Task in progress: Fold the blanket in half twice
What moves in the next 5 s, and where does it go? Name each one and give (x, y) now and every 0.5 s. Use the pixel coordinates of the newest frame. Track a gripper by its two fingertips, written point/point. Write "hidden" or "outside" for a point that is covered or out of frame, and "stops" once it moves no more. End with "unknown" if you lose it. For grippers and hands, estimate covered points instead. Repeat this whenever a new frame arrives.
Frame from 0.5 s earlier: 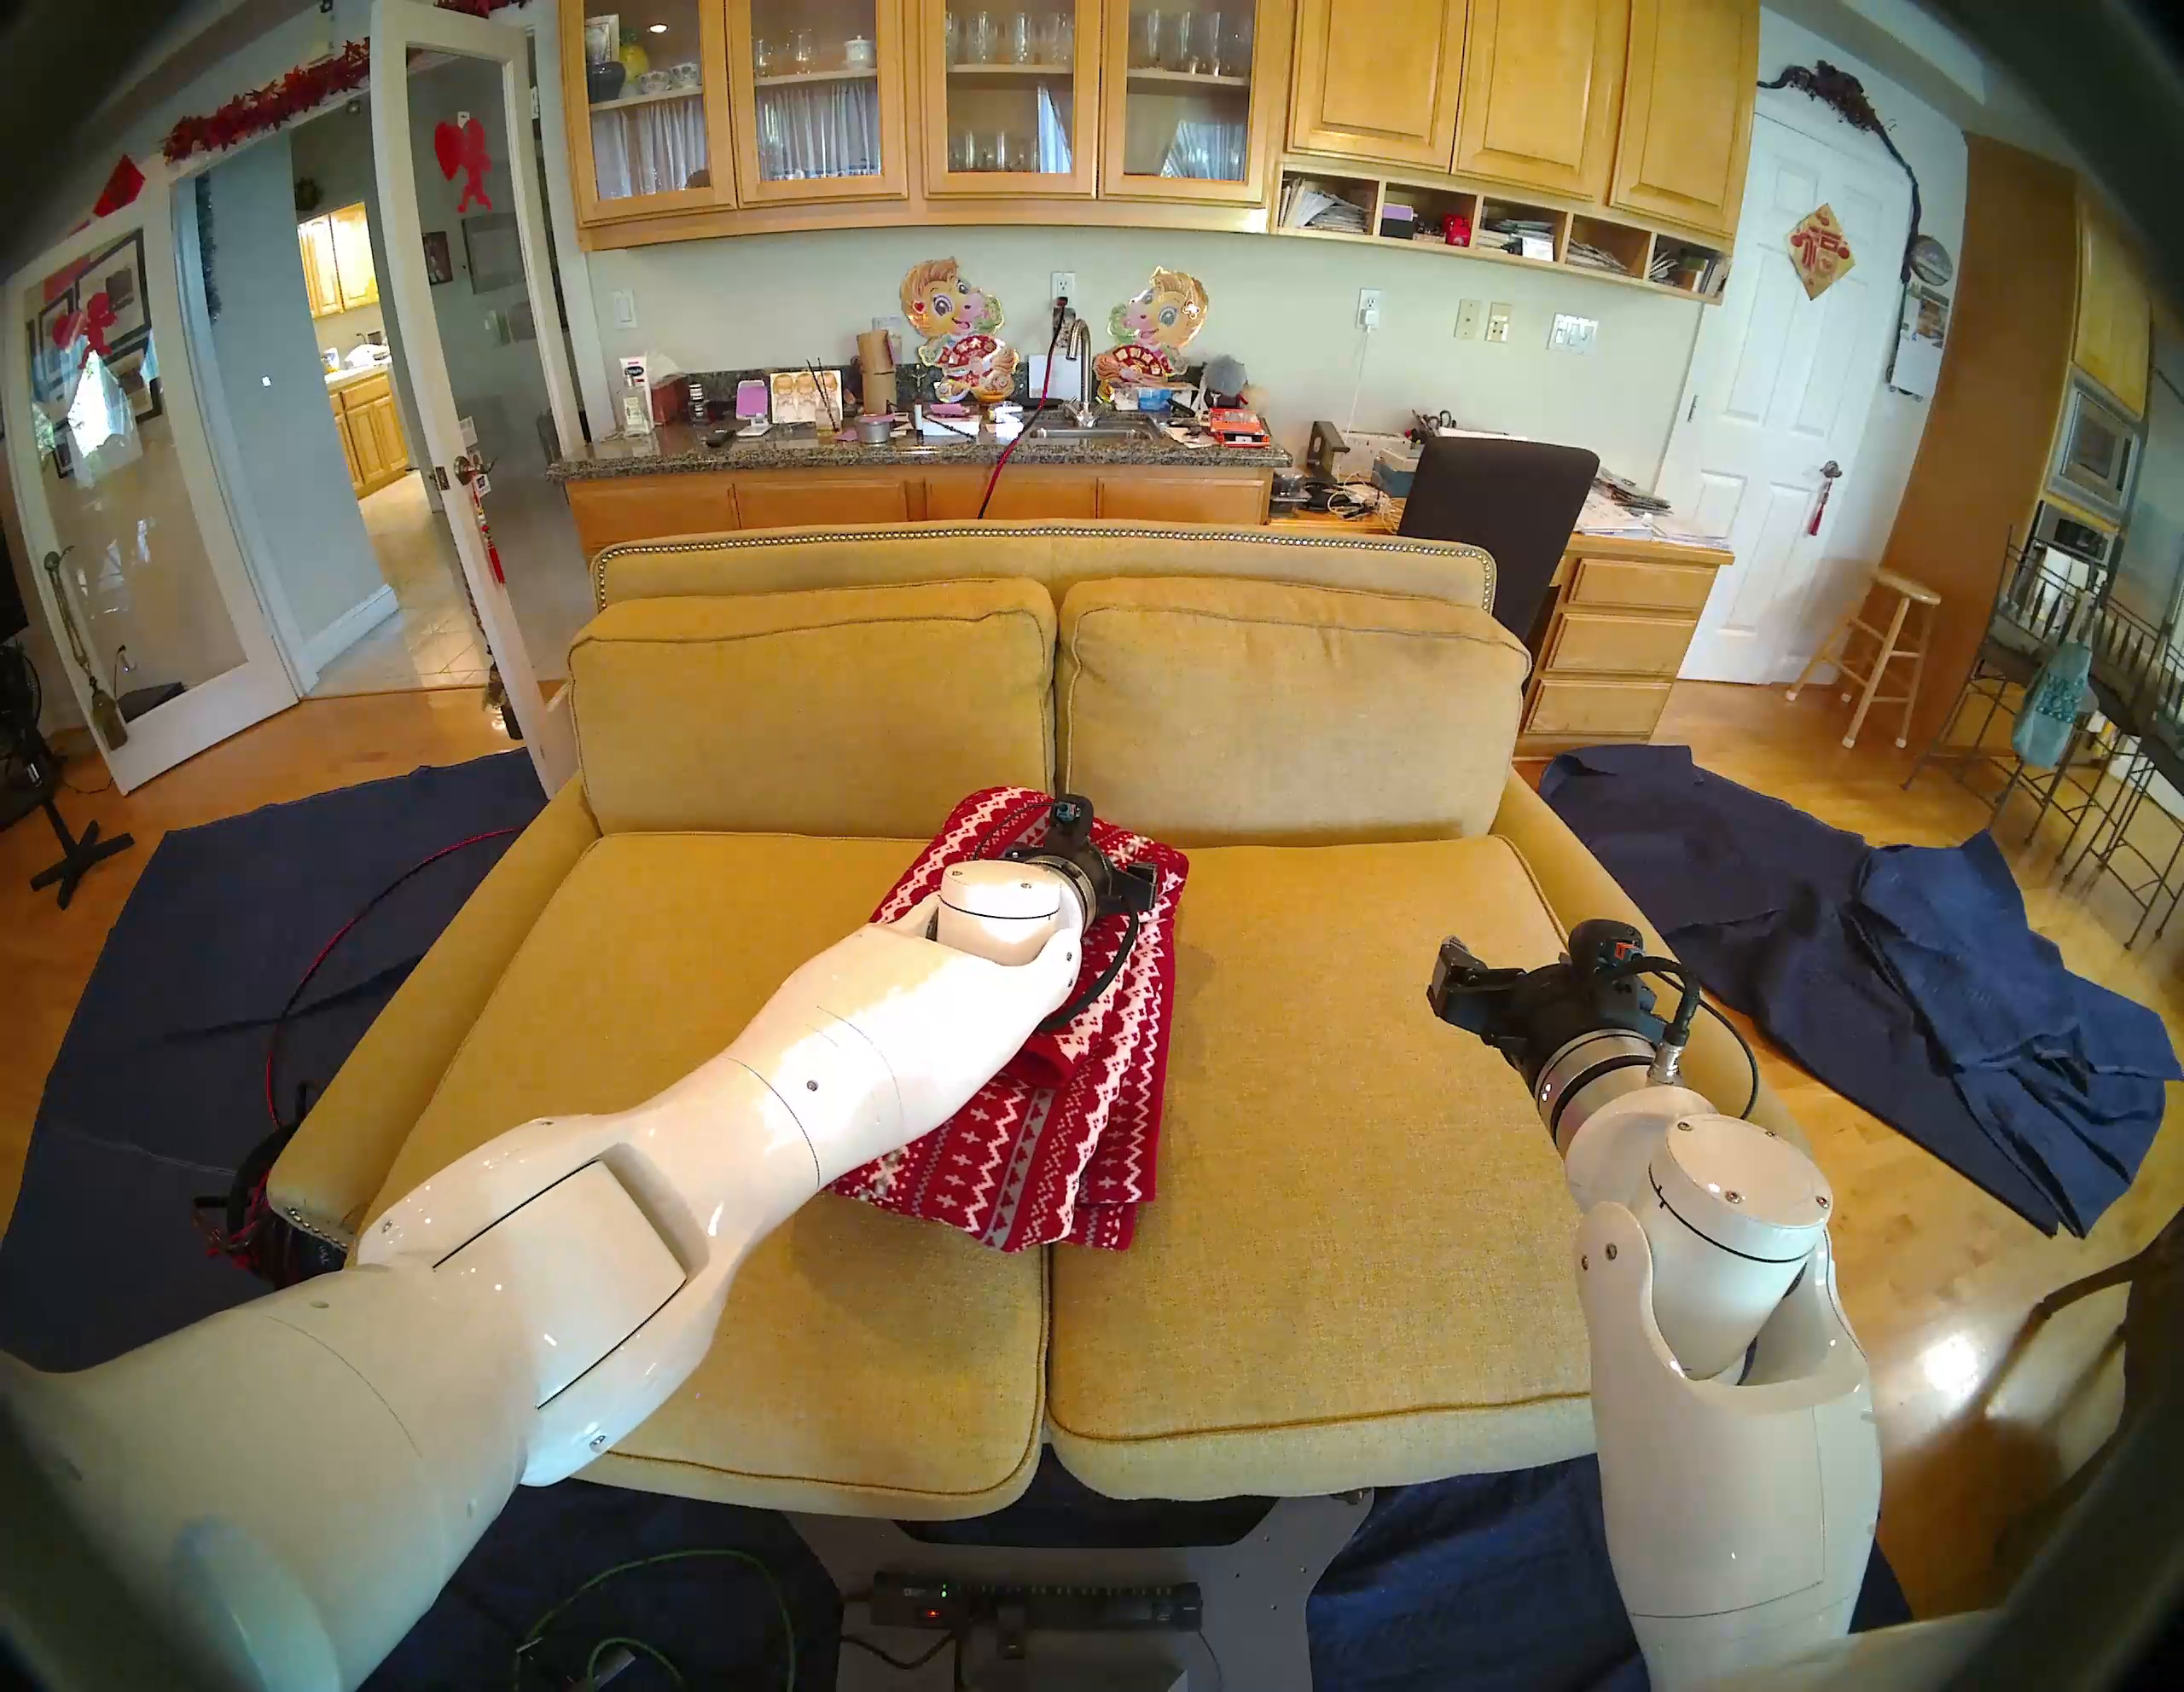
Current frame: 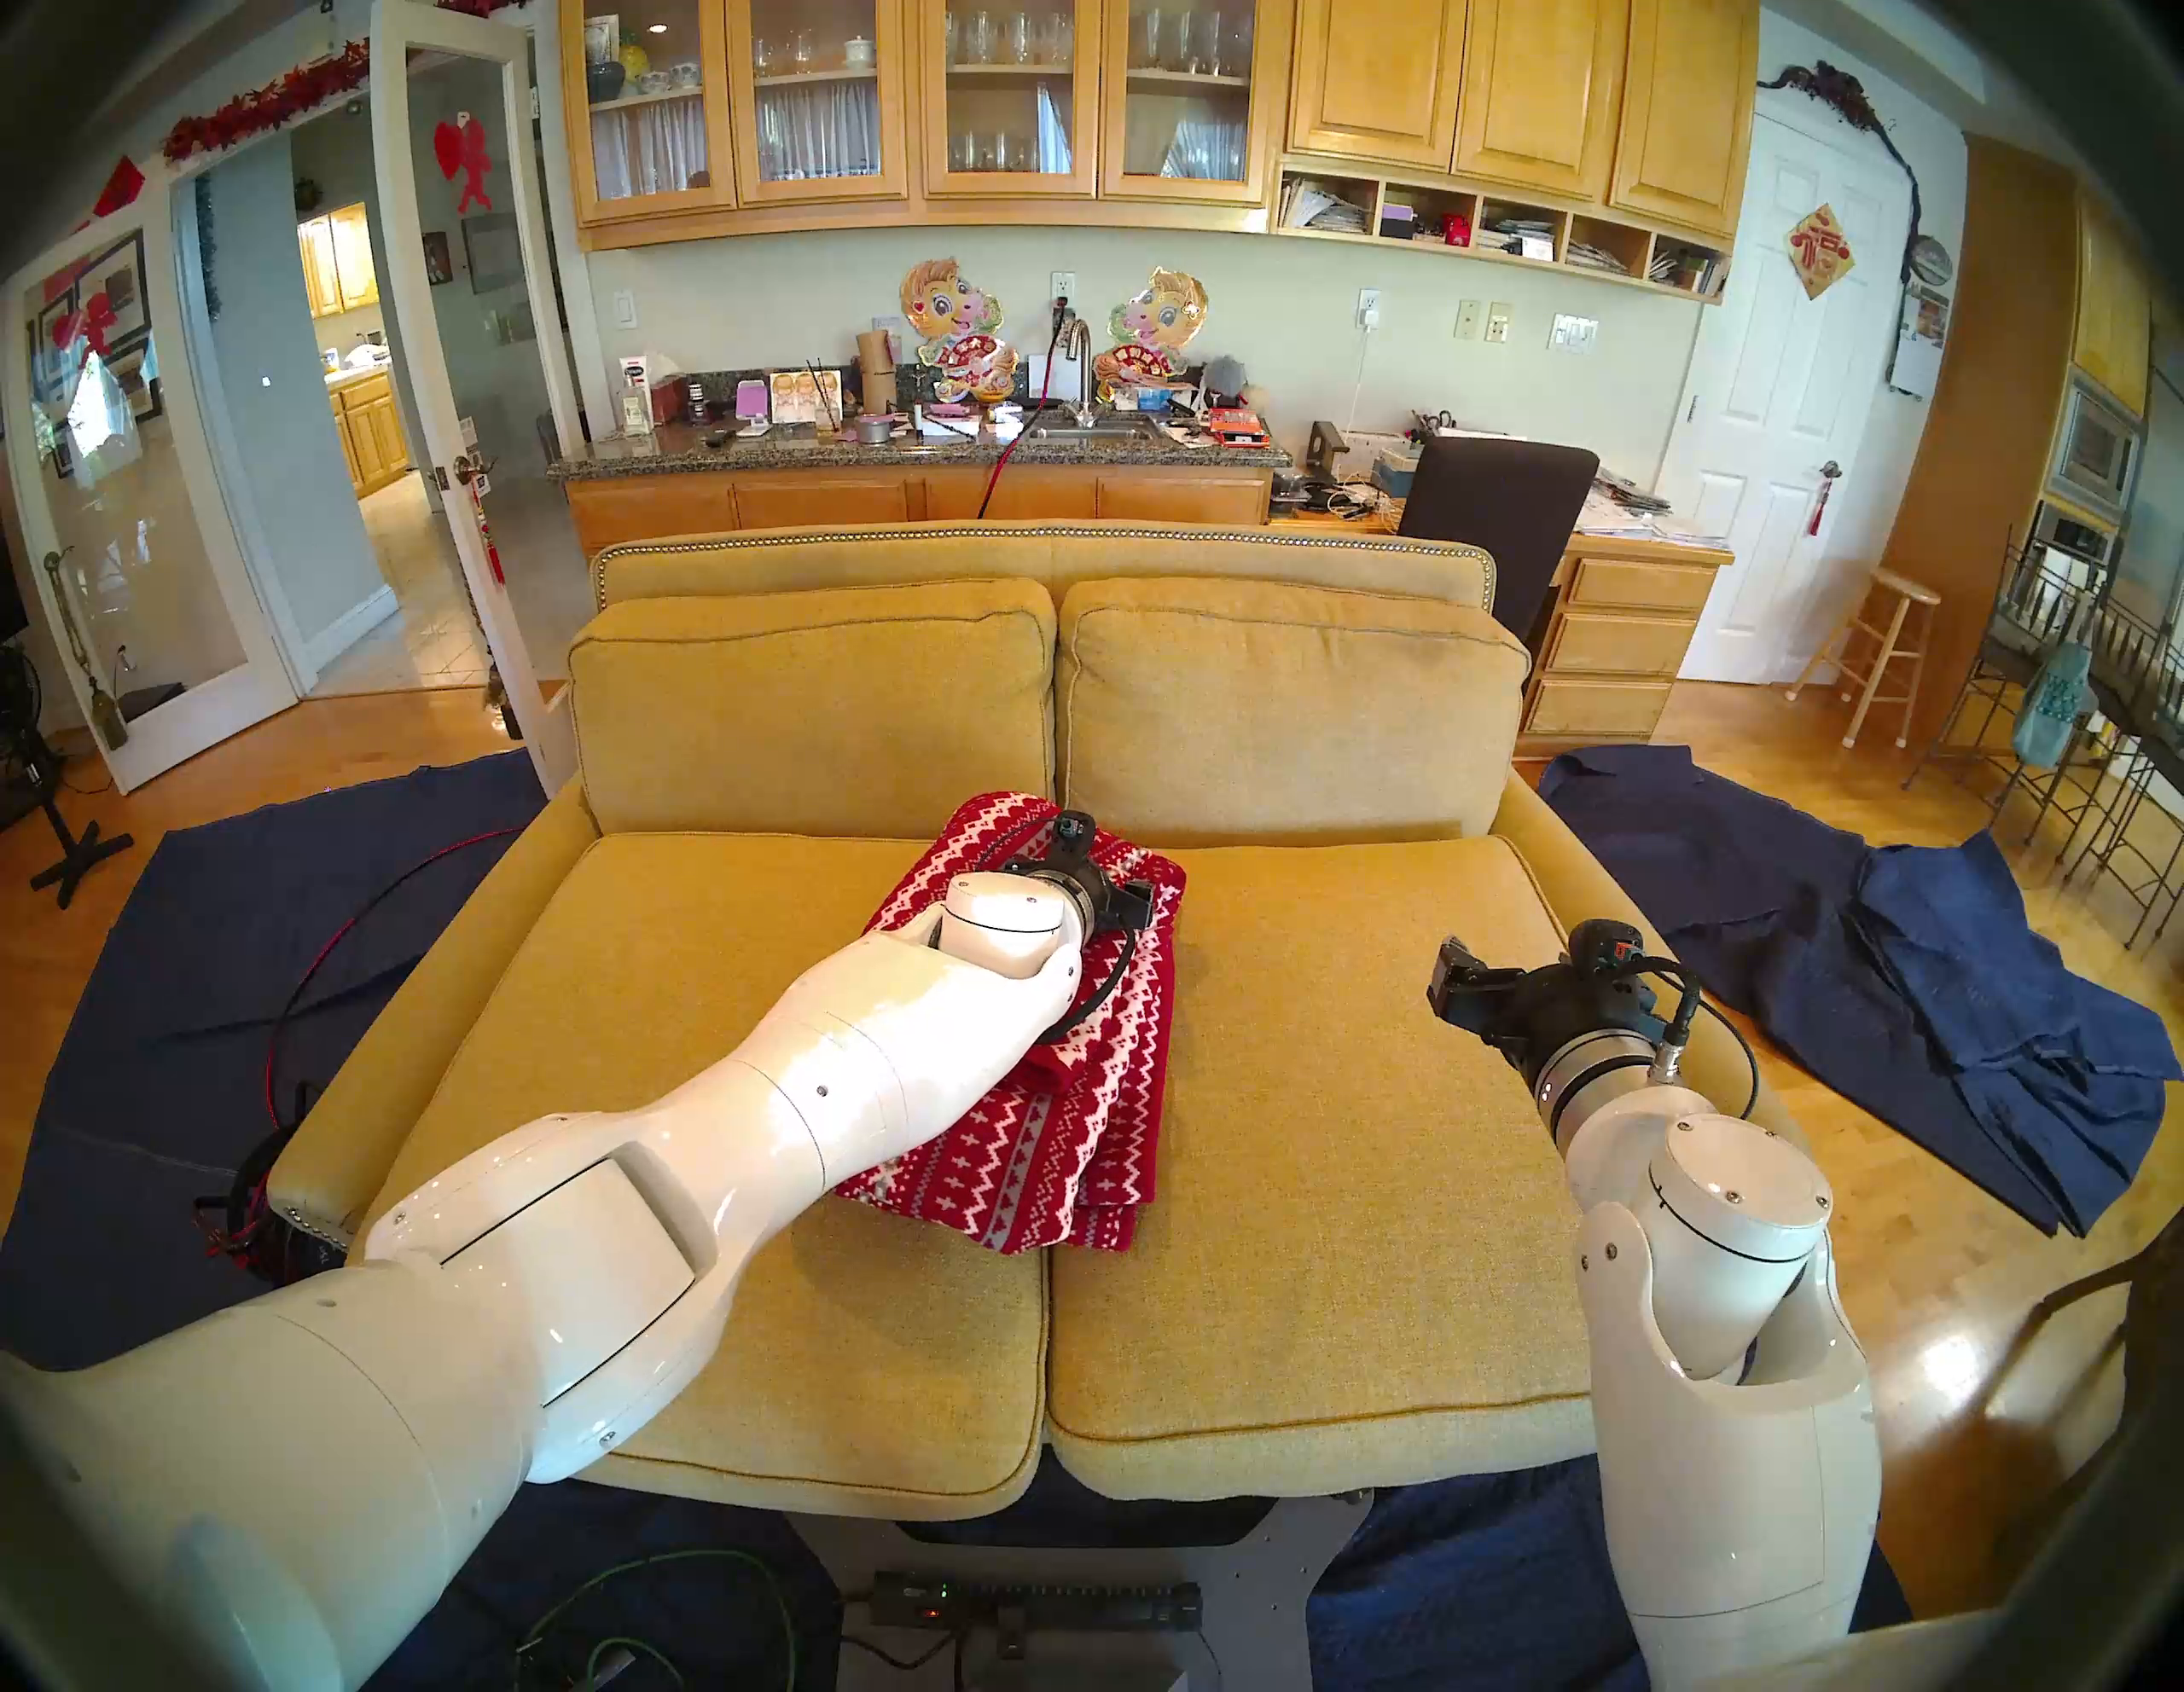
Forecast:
robot's left gripper: (1053, 877)/(1132, 895) (1054, 877)/(1132, 895) (1025, 803)/(1108, 813) (1009, 754)/(1093, 762) (949, 757)/(1033, 774) (814, 768)/(900, 788) (680, 807)/(763, 829) (609, 841)/(685, 868) (572, 861)/(634, 895) (589, 911)/(633, 963) (612, 923)/(657, 973)

